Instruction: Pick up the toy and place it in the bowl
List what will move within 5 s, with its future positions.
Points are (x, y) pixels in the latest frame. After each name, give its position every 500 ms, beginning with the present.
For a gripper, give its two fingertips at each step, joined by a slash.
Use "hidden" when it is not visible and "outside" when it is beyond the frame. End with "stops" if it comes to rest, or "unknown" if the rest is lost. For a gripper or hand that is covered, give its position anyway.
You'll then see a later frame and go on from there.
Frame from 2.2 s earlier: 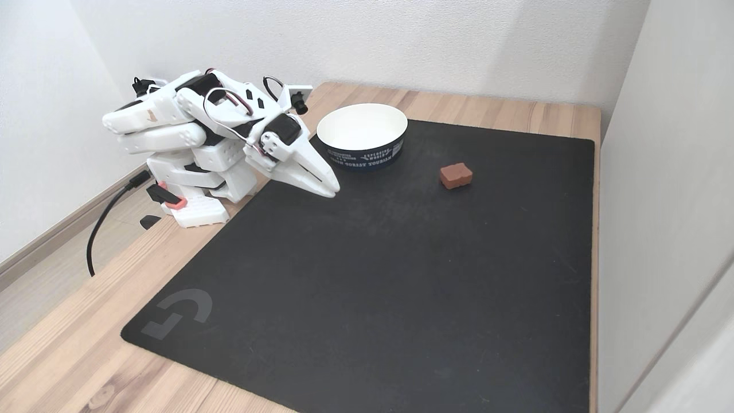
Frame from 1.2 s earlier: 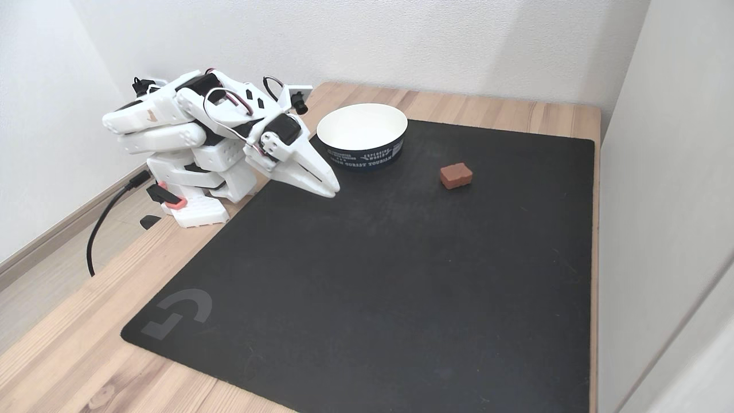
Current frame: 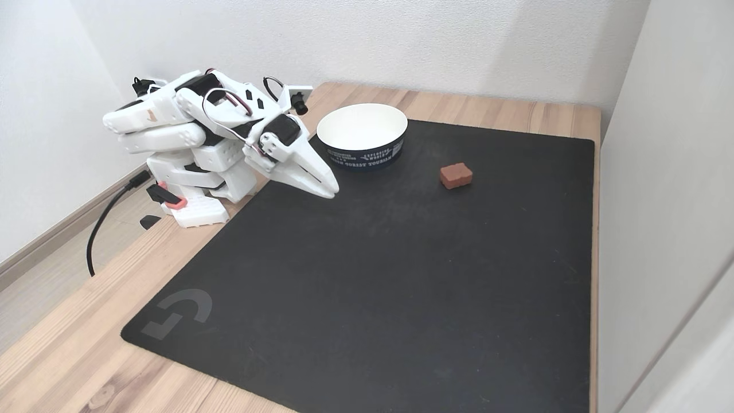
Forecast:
gripper: (335, 196)/(335, 196) (335, 196)/(335, 196) (335, 196)/(335, 196) (335, 196)/(335, 196) (333, 200)/(333, 200) (347, 158)/(347, 158) (409, 139)/(409, 139) (449, 158)/(449, 158) (456, 162)/(456, 162) (460, 158)/(460, 158) (452, 158)/(453, 158)

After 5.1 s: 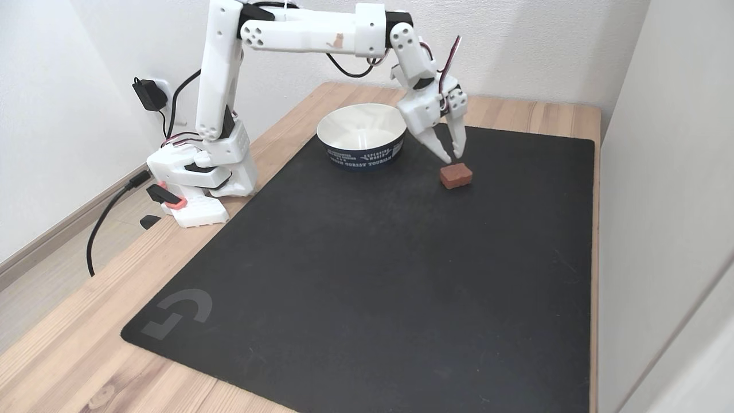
brown toy block: (455, 176) (455, 176) (455, 176) (455, 176) (455, 176) (455, 176) (447, 178) (431, 150) (415, 123) (390, 121) (370, 121)
gripper: (453, 159)/(453, 159) (456, 160)/(456, 160) (450, 163)/(462, 157) (441, 169)/(470, 157) (436, 180)/(464, 170) (433, 191)/(462, 182) (436, 190)/(443, 188) (445, 160)/(451, 157) (406, 131)/(413, 127) (374, 127)/(380, 122) (364, 129)/(370, 124)

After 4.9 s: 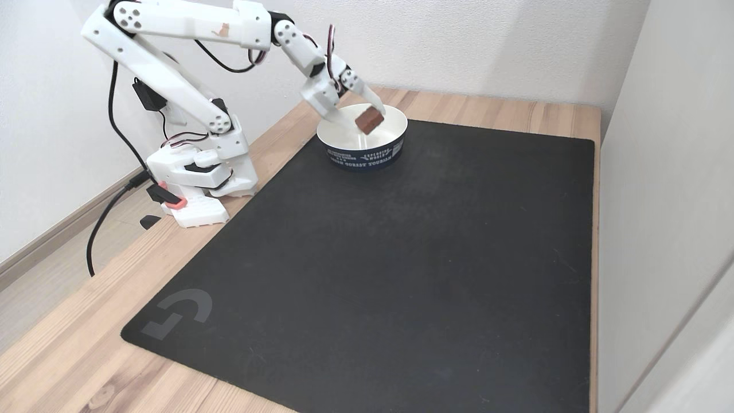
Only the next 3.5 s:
brown toy block: (369, 119) (375, 127) (380, 134) stops
gripper: (365, 130)/(370, 125) (364, 128)/(378, 115) (388, 82)/(389, 81) (354, 135)/(354, 135) (347, 181)/(347, 181) (334, 197)/(335, 197) stops

